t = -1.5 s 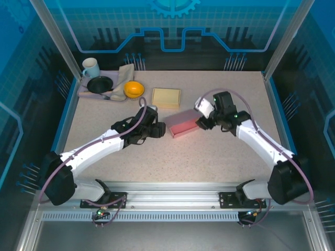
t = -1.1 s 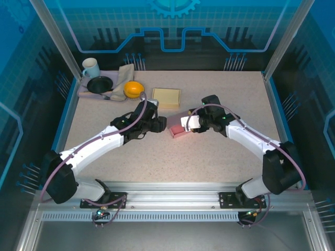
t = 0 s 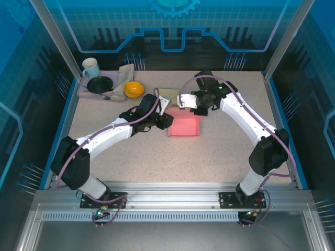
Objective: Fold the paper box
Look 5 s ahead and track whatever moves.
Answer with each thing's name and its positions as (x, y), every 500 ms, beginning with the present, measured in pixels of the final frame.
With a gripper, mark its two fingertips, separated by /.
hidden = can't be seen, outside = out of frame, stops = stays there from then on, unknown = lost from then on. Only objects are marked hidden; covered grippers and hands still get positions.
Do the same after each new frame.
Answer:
pink paper box: (184, 122) (181, 121) (178, 121) (176, 122) (175, 125) (174, 128) (172, 128) (170, 127) (169, 126) stops
robot's left gripper: (164, 116)/(171, 119) (159, 112)/(167, 115) (153, 109)/(165, 101) (164, 114)/(174, 106) (163, 116)/(169, 111) (161, 121)/(163, 119) (161, 116)/(162, 116) (158, 116)/(159, 115) (158, 115)/(159, 114) (155, 115)/(156, 114) (155, 115)/(156, 113)
robot's right gripper: (191, 109)/(191, 109) (191, 111)/(191, 111) (187, 111)/(187, 111) (184, 106)/(184, 106) (182, 115)/(182, 115) (176, 125)/(176, 125) (176, 122)/(179, 114) (200, 120)/(207, 117) (188, 128)/(194, 126) (183, 126)/(188, 126) (183, 124)/(188, 125)

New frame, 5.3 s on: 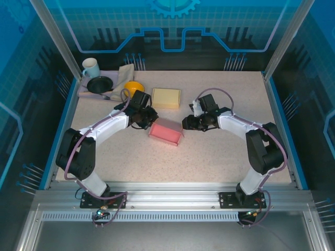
pink paper box: (166, 131) (165, 134) (163, 137) (161, 139) (164, 138) (172, 131) stops
robot's left gripper: (155, 120)/(156, 119) (151, 127)/(155, 124) (145, 132)/(152, 129) (140, 138)/(150, 133) (140, 141)/(151, 136) (147, 133)/(158, 128) (152, 137)/(164, 132) (149, 137)/(165, 131) (153, 141)/(168, 132) (154, 140)/(169, 131) (156, 138)/(170, 129)
robot's right gripper: (183, 126)/(188, 127) (182, 129)/(188, 128) (181, 126)/(188, 124) (174, 136)/(182, 135) (178, 135)/(185, 134) (185, 128)/(192, 128) stops

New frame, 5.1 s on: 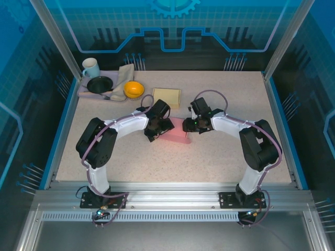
robot's left gripper: (156, 138)/(170, 130) (155, 136)/(169, 129) (155, 135)/(169, 128) (155, 134)/(169, 128) (155, 134)/(169, 128) (155, 134)/(169, 128) (155, 134)/(169, 127) (155, 133)/(169, 127) (154, 133)/(168, 126) (154, 132)/(169, 126) (157, 131)/(170, 125)
robot's right gripper: (185, 128)/(192, 128) (185, 128)/(192, 128) (186, 129)/(193, 128) (187, 128)/(194, 129) (182, 137)/(189, 138) (179, 139)/(185, 140) (179, 139)/(185, 140) (179, 140)/(183, 140) (181, 138)/(185, 138) (183, 136)/(187, 135) (185, 134)/(189, 133)

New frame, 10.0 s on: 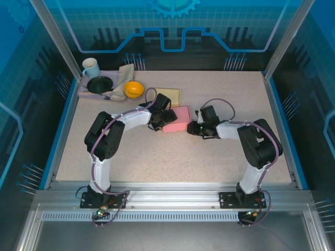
pink paper box: (175, 119) (174, 118) (173, 117) (174, 117) (173, 117) (171, 120) (172, 128) (172, 130) (173, 129) stops
robot's left gripper: (161, 127)/(173, 121) (160, 125)/(171, 119) (160, 125)/(171, 119) (160, 125)/(171, 119) (160, 126)/(171, 119) (161, 130)/(173, 123) (163, 142)/(177, 136) (159, 126)/(174, 121) (164, 118)/(176, 117) (171, 120)/(181, 119) (170, 120)/(180, 118)
robot's right gripper: (189, 129)/(192, 130) (185, 122)/(188, 124) (186, 123)/(190, 125) (188, 124)/(188, 124) (178, 126)/(178, 126) (177, 127)/(177, 128) (188, 132)/(189, 132) (196, 133)/(197, 133) (192, 132)/(192, 132) (189, 129)/(189, 129) (187, 118)/(187, 118)

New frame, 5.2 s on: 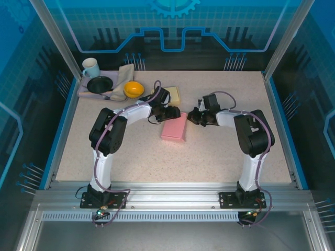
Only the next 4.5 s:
robot's left gripper: (169, 120)/(179, 117) (167, 122)/(179, 120) (158, 133)/(171, 130) (162, 140)/(175, 137) (160, 140)/(172, 135) (160, 137)/(172, 132) (161, 132)/(174, 127) (167, 120)/(179, 117) stops
robot's right gripper: (186, 118)/(186, 118) (188, 122)/(188, 122) (192, 138)/(192, 138) (183, 147)/(183, 147) (177, 144)/(177, 144) (178, 145)/(178, 145) (188, 146)/(188, 146) (193, 129)/(193, 129) (187, 126)/(188, 126) (186, 130)/(186, 130)

